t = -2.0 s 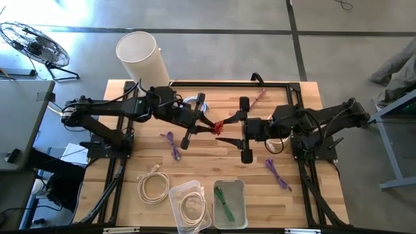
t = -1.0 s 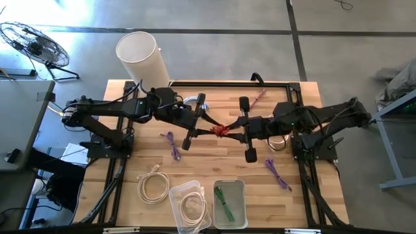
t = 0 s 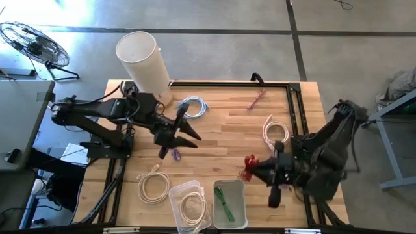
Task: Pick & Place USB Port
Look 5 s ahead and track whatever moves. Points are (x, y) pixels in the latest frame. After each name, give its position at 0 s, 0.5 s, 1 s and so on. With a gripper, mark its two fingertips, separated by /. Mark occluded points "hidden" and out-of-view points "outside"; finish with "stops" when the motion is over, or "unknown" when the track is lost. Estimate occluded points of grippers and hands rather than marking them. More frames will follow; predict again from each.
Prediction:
red bundled cable: (249, 168) (227, 193) (228, 201) (235, 206) (230, 204) stops
robot's left gripper: (200, 141)/(197, 147) (173, 176)/(166, 180) (170, 176)/(164, 180) (170, 169)/(164, 173) (171, 169)/(165, 173) (170, 169)/(164, 173) (170, 167)/(165, 171) (176, 154)/(172, 160) (180, 149)/(177, 155) (181, 144)/(178, 150) (182, 144)/(179, 150)
robot's right gripper: (246, 168)/(246, 167) (224, 191)/(224, 190) (223, 199)/(224, 198) (232, 204)/(233, 203) (228, 204)/(230, 203) (225, 205)/(230, 202) (247, 185)/(250, 183) (274, 165)/(275, 163) (278, 171)/(284, 164) (275, 179)/(281, 172) (276, 179)/(282, 173)

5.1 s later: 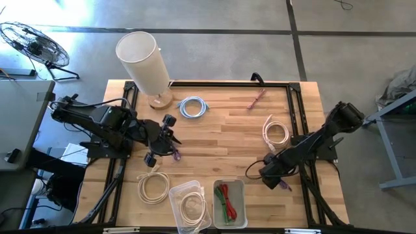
purple bundled cable: (277, 174) (269, 172) (255, 170) (237, 153) (219, 137) (209, 129) (211, 134) (211, 136) (220, 154) (229, 172) (227, 192)
robot's left gripper: (182, 143)/(179, 149) (184, 143)/(181, 149) (189, 142)/(186, 148) (194, 142)/(190, 151) (202, 125)/(200, 139) (207, 114)/(206, 129) (214, 123)/(212, 138) (214, 123)/(213, 138) (210, 129)/(207, 143) (198, 140)/(192, 153) (186, 157)/(176, 168)
robot's right gripper: (276, 179)/(281, 173) (278, 174)/(278, 174) (258, 171)/(258, 171) (240, 151)/(240, 150) (230, 129)/(230, 129) (213, 128)/(213, 127) (214, 132)/(214, 131) (215, 136)/(215, 135) (229, 136)/(229, 135) (230, 178)/(230, 178) (225, 202)/(225, 202)

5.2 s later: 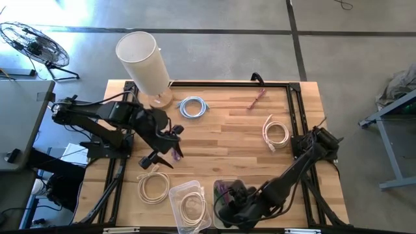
purple bundled cable: (226, 200) (231, 204) stops
white coiled cable: (276, 134) (276, 134) (276, 134) (276, 134) (276, 134) (276, 134) (276, 134) (278, 133) (272, 131) (255, 128) (252, 131)
robot's left gripper: (183, 157)/(174, 167) (180, 155)/(172, 165) (179, 152)/(171, 162) (179, 143)/(173, 154) (181, 136)/(177, 148) (183, 131)/(180, 143) (184, 128)/(182, 140) (192, 128)/(190, 140) (198, 124)/(197, 135) (198, 119)/(197, 131) (190, 116)/(188, 130)
robot's right gripper: (227, 208)/(228, 207) (229, 207)/(234, 204) (239, 179)/(246, 173) (264, 145)/(271, 139) (273, 144)/(279, 140) (267, 138)/(273, 134) (265, 138)/(271, 134) (268, 140)/(274, 136) (270, 140)/(271, 139) (250, 142)/(251, 141) (255, 140)/(254, 139)

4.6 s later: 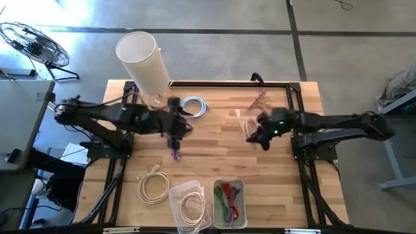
white coiled cable: (252, 127) (252, 131) (237, 148) (219, 157) (208, 152) (204, 150) (204, 157) (201, 152) (199, 146) (197, 143) (197, 139)
robot's left gripper: (194, 115)/(194, 127) (191, 121)/(187, 135) (194, 127)/(189, 141) (193, 131)/(187, 146) (191, 137)/(184, 152) (193, 141)/(185, 155) (193, 140)/(186, 154) (193, 140)/(186, 154) (196, 138)/(189, 152) (199, 135)/(199, 137) (198, 134)/(197, 136)
robot's right gripper: (246, 140)/(246, 139) (259, 144)/(258, 143) (253, 163)/(251, 161) (241, 171)/(239, 170) (230, 164)/(227, 163) (224, 161)/(222, 160) (227, 168)/(224, 167) (225, 163)/(222, 163) (220, 157)/(218, 157) (218, 155)/(216, 155) (215, 148)/(206, 145)

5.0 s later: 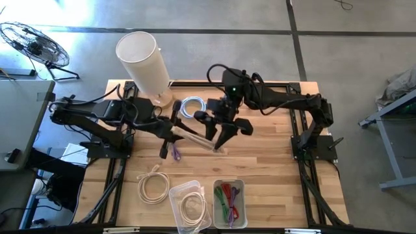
white coiled cable: (197, 139) (187, 141) (172, 156) (180, 180) (190, 197) (187, 198) (174, 192) (170, 198) (155, 197) (153, 190) (161, 188)
robot's left gripper: (198, 134)/(197, 136) (182, 127)/(181, 129) (160, 148)/(160, 150) (170, 191)/(170, 193) (187, 204)/(188, 206) (184, 205)/(184, 207) (168, 195)/(169, 197) (173, 198)/(172, 200) (153, 192)/(152, 193) (162, 180)/(160, 180) (176, 184)/(174, 185)
robot's right gripper: (215, 148)/(206, 145) (213, 127)/(207, 125) (213, 110)/(211, 109) (229, 121)/(227, 118) (239, 128)/(237, 125) (246, 133)/(244, 130) (243, 130)/(240, 127) (243, 131)/(241, 128) (229, 140)/(228, 137) (219, 153)/(219, 148) (222, 164)/(222, 159)

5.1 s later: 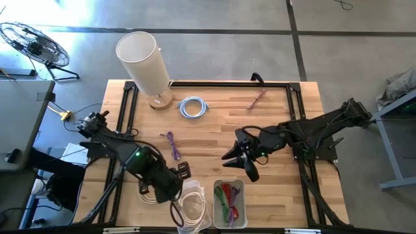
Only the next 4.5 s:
white coiled cable: (162, 187) (173, 194) (183, 201) (184, 204) (186, 207) (188, 209) stops
robot's left gripper: (176, 184)/(174, 184) (178, 193)/(176, 193) (183, 200)/(181, 201) (183, 204)/(182, 205) (183, 207)/(182, 208) (187, 199)/(185, 201) (187, 198)/(184, 200) (188, 196)/(183, 201) stops
robot's right gripper: (223, 166)/(222, 160) (227, 171)/(226, 165) (231, 177)/(229, 172) (236, 186)/(233, 180) (241, 193)/(238, 187) stops

